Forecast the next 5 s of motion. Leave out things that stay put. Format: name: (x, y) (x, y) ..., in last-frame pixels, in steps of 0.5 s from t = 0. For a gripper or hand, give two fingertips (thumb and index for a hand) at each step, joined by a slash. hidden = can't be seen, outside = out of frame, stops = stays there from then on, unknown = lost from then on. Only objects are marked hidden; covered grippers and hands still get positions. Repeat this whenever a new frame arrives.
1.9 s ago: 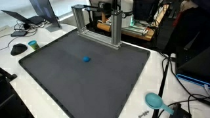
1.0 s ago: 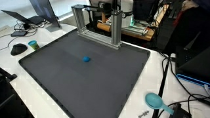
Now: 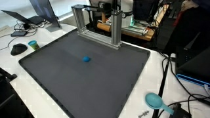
wooden roller with handle: (104, 22) (104, 22) (104, 22) (104, 22) (105, 22) (105, 22) (105, 22) (105, 22) (105, 22) (103, 21) (96, 20)
gripper: outside outside/(109, 2) (98, 3)/(109, 6) (98, 4)/(109, 7) (99, 4)/(110, 7) (99, 5)/(110, 7) (99, 5)/(110, 8) (100, 7)/(109, 9) (101, 7)/(107, 9) (100, 7)/(106, 8) (92, 3)/(98, 5)

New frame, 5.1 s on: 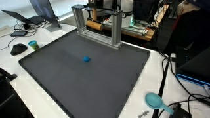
wooden roller with handle: (94, 20) (86, 27) (86, 30) (86, 36) (85, 43) (85, 48) (85, 51) (86, 52) (86, 52) stops
human hand: outside outside outside outside outside outside outside outside outside (205, 2)/(202, 10) (203, 4)/(198, 13)
gripper: (91, 3)/(96, 5) (82, 10)/(88, 12) (82, 11)/(88, 13) (82, 20)/(87, 22) (81, 28)/(87, 30) (81, 33)/(86, 35) (81, 36)/(86, 38) (82, 38)/(87, 40) (82, 38)/(87, 40) (80, 39)/(86, 41) (81, 40)/(86, 42)

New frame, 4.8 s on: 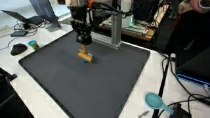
human hand: (204, 3)/(199, 11) (203, 5)/(197, 16) (204, 8)/(198, 18) (204, 10)/(197, 20) (203, 12)/(194, 22) (201, 13)/(192, 22) (200, 14)/(191, 23) (200, 14)/(190, 23) (200, 14)/(190, 23) (201, 14)/(191, 23) (202, 13)/(192, 22)

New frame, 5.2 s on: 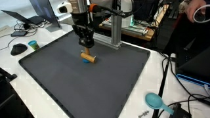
wooden roller with handle: (88, 55) (88, 55) (89, 55) (91, 53) (93, 50) (91, 46) (86, 45) (86, 48) (86, 50) (86, 53) (86, 55)
gripper: (83, 42)/(89, 44) (84, 42)/(89, 44) (84, 42)/(89, 44) (85, 42)/(90, 44) (88, 39)/(93, 41) (85, 34)/(91, 36) (82, 31)/(89, 32) (82, 33)/(89, 34) (84, 40)/(91, 40) (82, 42)/(89, 42) (81, 43)/(89, 42)

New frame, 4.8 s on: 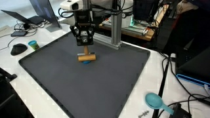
human hand: outside outside (205, 1)/(200, 8) (203, 2)/(197, 9) (202, 2)/(194, 11) (201, 3)/(193, 12) (199, 3)/(192, 12) (198, 3)/(190, 13) (197, 3)/(189, 13) (196, 3)/(187, 13) (195, 3)/(187, 13)

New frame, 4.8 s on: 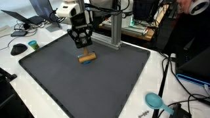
wooden roller with handle: (87, 55) (87, 55) (87, 55) (87, 55) (87, 53) (87, 51) (87, 50) (86, 49) (84, 46) (81, 48) (82, 49)
human hand: (195, 3)/(186, 13) (195, 3)/(187, 13) (196, 2)/(187, 13) (197, 2)/(189, 12) (198, 1)/(190, 10) (199, 1)/(192, 9) outside outside outside outside outside
gripper: (81, 44)/(87, 43) (81, 44)/(88, 42) (81, 44)/(88, 42) (81, 44)/(88, 42) (82, 44)/(88, 42) (81, 43)/(88, 41) (81, 41)/(87, 39) (80, 39)/(87, 38) (78, 31)/(84, 33) (76, 32)/(81, 34) (77, 33)/(82, 35)

